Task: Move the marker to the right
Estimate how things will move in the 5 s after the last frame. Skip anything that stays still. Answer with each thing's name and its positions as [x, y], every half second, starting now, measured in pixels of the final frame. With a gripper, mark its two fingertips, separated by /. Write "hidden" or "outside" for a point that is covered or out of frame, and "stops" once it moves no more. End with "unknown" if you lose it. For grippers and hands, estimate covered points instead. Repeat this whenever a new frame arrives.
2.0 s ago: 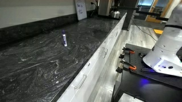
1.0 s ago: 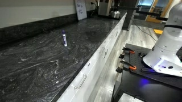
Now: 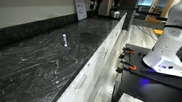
gripper: [97, 9]/[91, 9] [85, 18]/[79, 19] [75, 24]/[68, 28] [68, 26]/[61, 30] [69, 28]/[62, 33] [66, 30]/[57, 34] [65, 32]/[55, 35] [65, 33]/[55, 37] [66, 35]/[56, 38] [66, 35]/[58, 39] [64, 37]/[61, 38]

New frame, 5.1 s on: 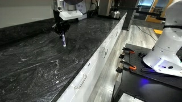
purple and white marker: [64, 39] [66, 34] [69, 29] [74, 27] [77, 25] [77, 25] [81, 22] [86, 20] [88, 21] [90, 23] [90, 25]
gripper: [63, 37]/[61, 38] [64, 35]/[62, 36] [69, 28]/[67, 29] [75, 24]/[73, 25] [76, 24]/[75, 25] [76, 24]/[75, 24] [81, 21]/[80, 21] [86, 20]/[84, 20] [89, 18]/[87, 18] [91, 23]/[90, 23] [91, 25]/[89, 25]

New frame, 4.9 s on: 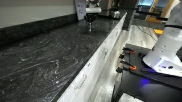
gripper: [91, 25]/[89, 25] [90, 25]/[89, 25] [90, 25]/[89, 25] [91, 25]/[87, 24] [92, 23]/[85, 22] [92, 19]/[84, 18] [92, 17]/[84, 16] [95, 20]/[87, 21] [97, 21]/[91, 23] stops

